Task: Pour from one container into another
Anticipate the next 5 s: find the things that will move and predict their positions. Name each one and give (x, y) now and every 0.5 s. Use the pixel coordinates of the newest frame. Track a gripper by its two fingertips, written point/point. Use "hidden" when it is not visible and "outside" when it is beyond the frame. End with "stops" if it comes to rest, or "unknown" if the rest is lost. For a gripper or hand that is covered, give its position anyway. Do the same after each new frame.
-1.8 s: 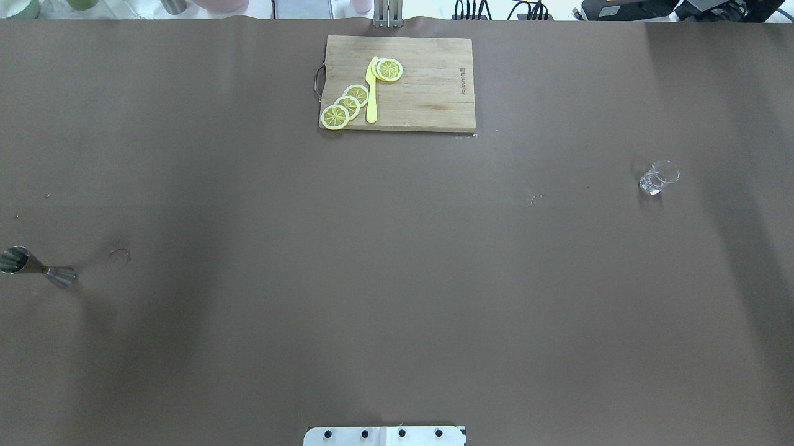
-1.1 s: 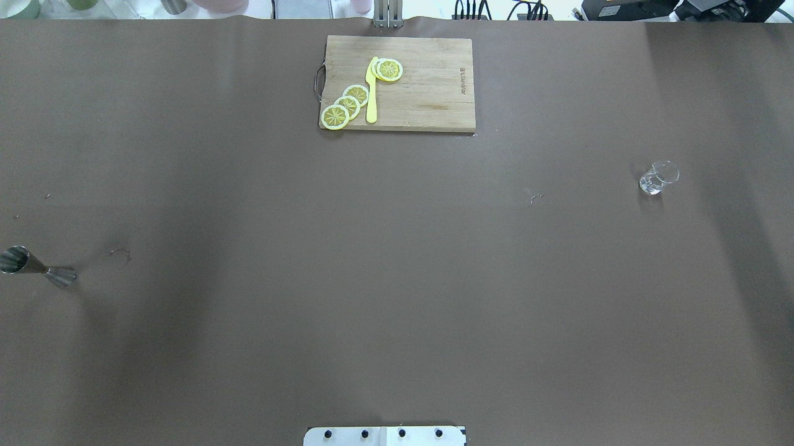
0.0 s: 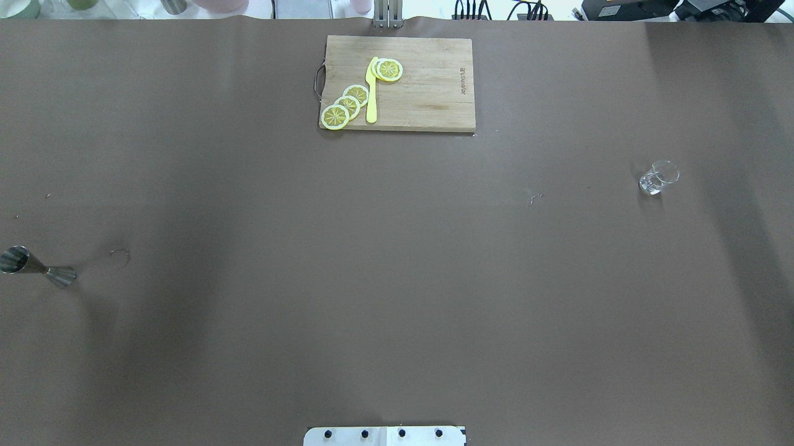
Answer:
robot's right gripper: outside outside outside outside outside outside outside (772, 160)/outside (750, 165)/(773, 132) (712, 169)/(730, 135) (690, 177)/(707, 144)

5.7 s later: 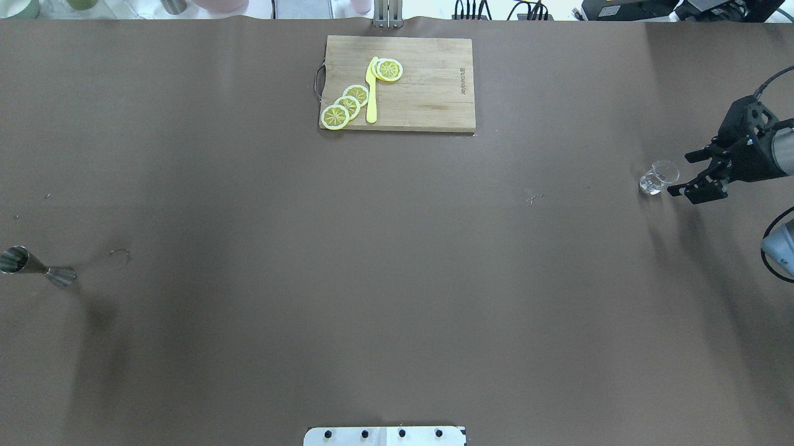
robot's left gripper: outside outside outside/(15, 229) outside/(33, 236) outside/(42, 243) (2, 243)/(51, 251) (12, 247)/(60, 255) (15, 250)/(61, 257) (23, 253)/(67, 260) (29, 256)/(71, 262) (35, 255)/(70, 259)
robot's right gripper: (670, 189)/(687, 158) (667, 187)/(684, 159) (666, 180)/(686, 154) (670, 180)/(690, 153) (661, 179)/(682, 150) (652, 176)/(672, 148) (655, 178)/(676, 153) (657, 178)/(678, 155) (650, 178)/(670, 154) (647, 186)/(666, 162) (643, 190)/(661, 167)

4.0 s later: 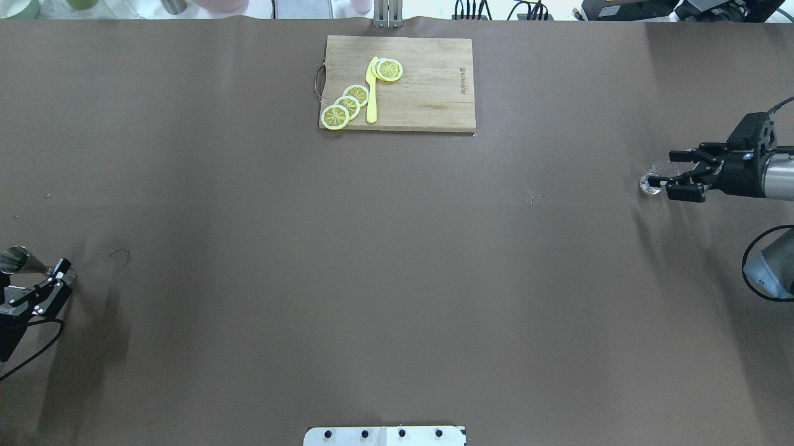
steel jigger: (37, 266) (37, 266) (37, 266) (37, 266) (37, 266) (38, 266) (39, 266) (38, 265) (36, 263) (32, 258) (31, 251)
small clear glass cup: (659, 177) (659, 177) (659, 177) (658, 177) (658, 177) (660, 177) (659, 170) (661, 141) (665, 133) (689, 129) (707, 120)
robot's left gripper: (23, 254)/(67, 260) (29, 256)/(71, 262) (35, 255)/(70, 259) (40, 253)/(65, 256) (42, 253)/(63, 255) (45, 253)/(61, 255) (46, 253)/(60, 254) (47, 252)/(58, 253) (47, 251)/(57, 252) (38, 246)/(49, 247) (46, 240)/(57, 242)
robot's right gripper: (650, 178)/(670, 155) (647, 186)/(666, 162) (643, 190)/(661, 167) (642, 187)/(657, 166) (643, 178)/(660, 159) (646, 176)/(659, 160) (647, 169)/(660, 154) (647, 141)/(660, 126) (650, 133)/(660, 116) (672, 135)/(679, 116) (704, 119)/(710, 100)

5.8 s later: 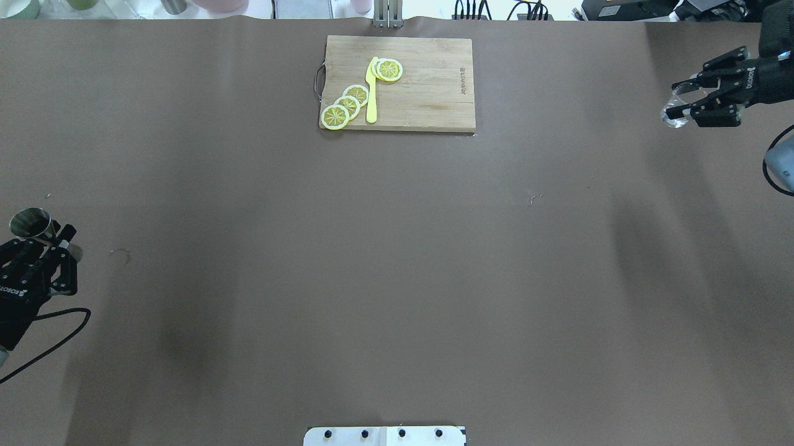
steel jigger: (45, 235) (67, 206) (90, 176) (127, 141) (170, 106) (230, 70) (283, 47) (362, 51) (429, 59) (453, 64) (452, 69)
small clear glass cup: (682, 107) (638, 109) (594, 112) (572, 104) (556, 96) (537, 97) (526, 91) (530, 86) (537, 81) (543, 65) (542, 40)
robot's left gripper: (60, 223)/(73, 227) (73, 201)/(87, 205) (103, 169)/(117, 173) (135, 138)/(149, 143) (177, 103)/(190, 107) (228, 67)/(240, 71) (290, 43)/(301, 49) (364, 49)/(374, 55) (411, 56)/(420, 63) (434, 59)/(443, 66) (435, 67)/(445, 73)
robot's right gripper: (668, 111)/(673, 89) (615, 112)/(620, 89) (572, 117)/(577, 95) (553, 107)/(561, 85) (537, 99)/(545, 75) (522, 101)/(530, 76) (510, 93)/(520, 68) (515, 93)/(526, 67) (519, 86)/(529, 59) (524, 74)/(533, 46) (526, 48)/(536, 21)

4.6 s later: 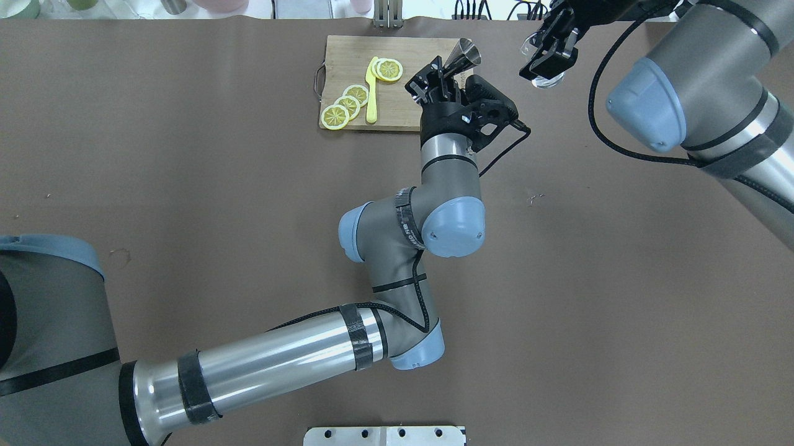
steel jigger: (455, 64) (452, 70) (453, 71) (463, 76) (475, 82) (479, 84) (482, 86) (480, 87) (479, 87) (479, 87) hidden
small clear glass cup: (543, 63) (542, 37) (533, 28) (522, 29) (516, 39) (522, 54) (526, 66) hidden hidden hidden hidden
robot's left gripper: (436, 60)/(445, 66) (434, 68)/(444, 73) (435, 71)/(445, 75) (444, 76)/(454, 81) (460, 82)/(470, 87) stops
robot's right gripper: (525, 72)/(534, 44) (525, 44)/(535, 17) (515, 28)/(527, 2) (498, 33)/(510, 6) (498, 44)/(510, 18) (510, 60)/(523, 34) (512, 69)/(525, 43) (508, 73)/(520, 46) (505, 74)/(516, 47) (503, 76)/(514, 50) (504, 81)/(514, 54)

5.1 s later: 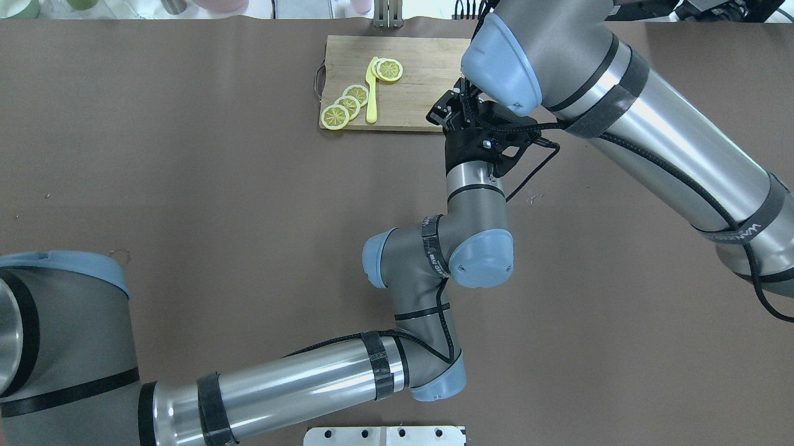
robot's right gripper: (504, 82)/(514, 55) (499, 78)/(509, 52) (504, 78)/(513, 52) (508, 81)/(516, 55) (507, 82)/(515, 55) (505, 82)/(512, 55) (505, 81)/(511, 55) (504, 80)/(511, 54) (503, 79)/(510, 53) (503, 76)/(510, 49) (520, 65)/(526, 37)

